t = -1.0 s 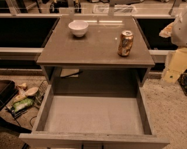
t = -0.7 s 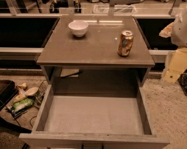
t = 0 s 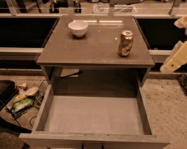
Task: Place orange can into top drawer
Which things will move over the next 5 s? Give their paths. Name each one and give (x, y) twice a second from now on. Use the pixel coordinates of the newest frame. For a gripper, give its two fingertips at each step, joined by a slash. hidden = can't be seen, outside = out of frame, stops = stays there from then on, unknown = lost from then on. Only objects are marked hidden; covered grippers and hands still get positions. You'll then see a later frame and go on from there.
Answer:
orange can: (126, 43) (126, 43) (126, 43) (126, 43) (126, 43) (127, 42) (129, 41) (130, 47) (117, 58) (110, 61) (104, 64)
robot gripper with yellow fingers: (162, 70)/(175, 24) (150, 59)/(168, 23) (137, 47)/(160, 22) (126, 48)/(148, 27) (118, 47)/(137, 29) (118, 45)/(133, 31) (119, 42)/(129, 33) (118, 48)/(128, 37) (103, 60)/(117, 47) (98, 63)/(111, 50) (92, 66)/(105, 54)

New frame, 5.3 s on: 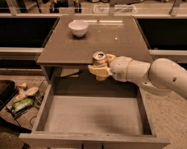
orange can: (100, 66) (97, 78) (93, 87) (91, 91) (90, 93) (90, 93) (91, 94) stops
robot gripper with yellow fingers: (89, 68)/(101, 56) (87, 80)/(97, 69) (84, 90)/(93, 79) (83, 94)/(91, 83) (82, 95)/(90, 84) (81, 95)/(90, 84) (81, 105)/(93, 79) (83, 104)/(96, 77) (86, 97)/(100, 67) (89, 87)/(106, 54) (93, 77)/(111, 40)

